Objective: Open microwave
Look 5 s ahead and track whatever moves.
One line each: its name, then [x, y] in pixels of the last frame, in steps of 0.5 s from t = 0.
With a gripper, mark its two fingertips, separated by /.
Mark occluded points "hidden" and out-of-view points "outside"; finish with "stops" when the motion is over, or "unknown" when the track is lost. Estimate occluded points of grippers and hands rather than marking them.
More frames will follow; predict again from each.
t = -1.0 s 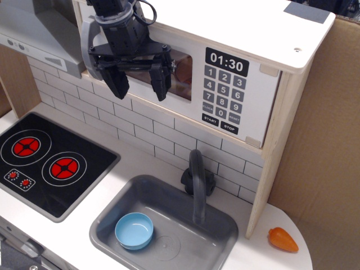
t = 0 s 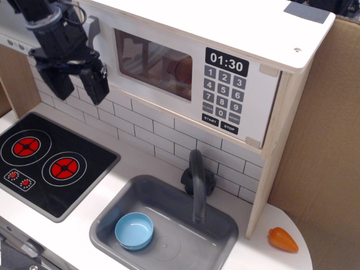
white microwave door: [174, 75] [174, 75] [174, 75] [173, 76] [169, 81] [159, 93] [152, 102] [152, 102] [152, 102] [157, 128] [166, 173]
black two-finger gripper: [64, 100]/[97, 105] [65, 79]/[98, 85] [66, 59]/[98, 65] [74, 60]/[90, 63] [64, 71]/[79, 74] [42, 85]/[61, 89] [34, 54]/[69, 49] [60, 16]/[99, 19] [65, 58]/[107, 58] [88, 100]/[133, 105] [118, 132]/[163, 138]

